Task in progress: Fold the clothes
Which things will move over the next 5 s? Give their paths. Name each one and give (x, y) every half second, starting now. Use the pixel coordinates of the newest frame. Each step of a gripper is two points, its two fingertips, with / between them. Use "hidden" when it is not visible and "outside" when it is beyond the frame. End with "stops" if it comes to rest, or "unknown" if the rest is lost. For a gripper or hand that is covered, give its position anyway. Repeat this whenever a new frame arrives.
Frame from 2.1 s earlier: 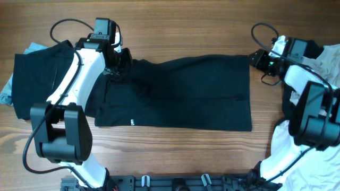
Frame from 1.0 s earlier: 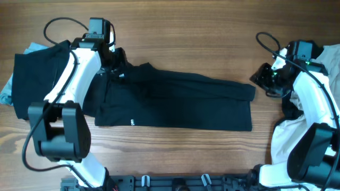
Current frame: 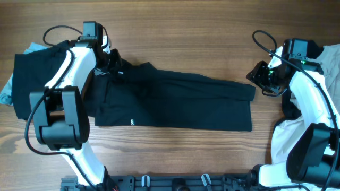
robot's left gripper: (119, 68)/(119, 67) (112, 46)/(112, 46) (112, 46)/(112, 46) (108, 48)/(108, 48) (103, 84)/(103, 84) (107, 78)/(118, 75) (142, 97)/(142, 97) (118, 97)/(127, 96) (121, 119)/(121, 119) (112, 86)/(120, 83) (96, 89)/(105, 85)
robot's right gripper: (247, 76)/(256, 82) (248, 78)/(259, 84) (245, 74)/(245, 74) (254, 64)/(255, 64) (258, 97)/(258, 97) (254, 85)/(265, 93) (254, 84)/(265, 92) (254, 83)/(265, 91) stops

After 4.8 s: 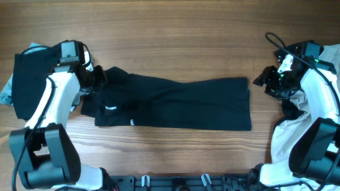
black polo shirt with white logo: (168, 102) (168, 102) (168, 102) (170, 103) (174, 102) (186, 98) (183, 98) stops
robot's left gripper: (103, 84)/(103, 84) (96, 89)/(105, 84) (106, 94)/(110, 92) (111, 92)/(118, 89) (106, 82)/(116, 78) (101, 74)/(112, 69) (101, 75)/(112, 70) (101, 76)/(113, 72) (101, 77)/(113, 72) (101, 78)/(114, 73) (101, 85)/(115, 78)
robot's right gripper: (254, 82)/(265, 91) (248, 87)/(257, 93) (246, 95)/(246, 95) (250, 92)/(263, 102) (236, 106)/(241, 111) (273, 79)/(273, 79) (209, 85)/(211, 85) (220, 83)/(220, 83) (216, 82)/(217, 83) (205, 109)/(205, 109) (187, 91)/(187, 91)

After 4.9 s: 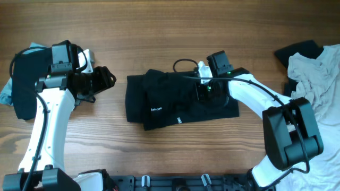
black polo shirt with white logo: (181, 98) (182, 98) (183, 98) (194, 98) (193, 99) (194, 101) (175, 96) (178, 98) (181, 98) (183, 97) (185, 97)
robot's left gripper: (101, 85)/(115, 79) (120, 94)/(139, 90) (138, 98)/(156, 98) (151, 101)/(159, 100) (135, 103)/(153, 99) (162, 104)/(165, 104) (135, 88)/(135, 88) (188, 99)/(199, 100) (145, 75)/(153, 74) (132, 77)/(142, 75) (131, 77)/(143, 75)
robot's right gripper: (192, 97)/(193, 97) (209, 82)/(214, 83) (212, 84)/(217, 84) (213, 88)/(213, 88) (205, 104)/(205, 104) (205, 104)/(205, 104) (213, 90)/(213, 91) (222, 91)/(227, 92) (187, 90)/(197, 85) (212, 85)/(213, 85) (204, 97)/(214, 97)

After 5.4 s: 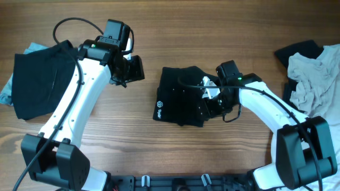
black polo shirt with white logo: (186, 97) (193, 99) (193, 99) (197, 101) (68, 53) (43, 56) (44, 71) stops
robot's left gripper: (130, 78)/(143, 75) (128, 78)/(145, 74) (157, 90)/(173, 86) (187, 100)/(188, 99) (60, 39)/(60, 37) (26, 107)/(22, 83) (82, 84)/(114, 86) (74, 95)/(109, 95) stops
robot's right gripper: (195, 116)/(203, 115) (218, 114)/(227, 115) (206, 103)/(207, 103) (207, 108)/(207, 108) (212, 86)/(213, 86) (209, 87)/(215, 87) (228, 70)/(258, 64) (238, 79)/(267, 84) (241, 90)/(273, 82) (234, 101)/(261, 96) (234, 101)/(261, 96)

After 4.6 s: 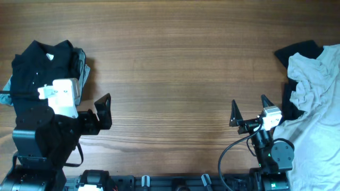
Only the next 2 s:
robot's left gripper: (74, 95)/(109, 95) (74, 95)/(109, 95) (74, 95)/(105, 93) (88, 102)/(114, 100) (88, 102)/(114, 100)

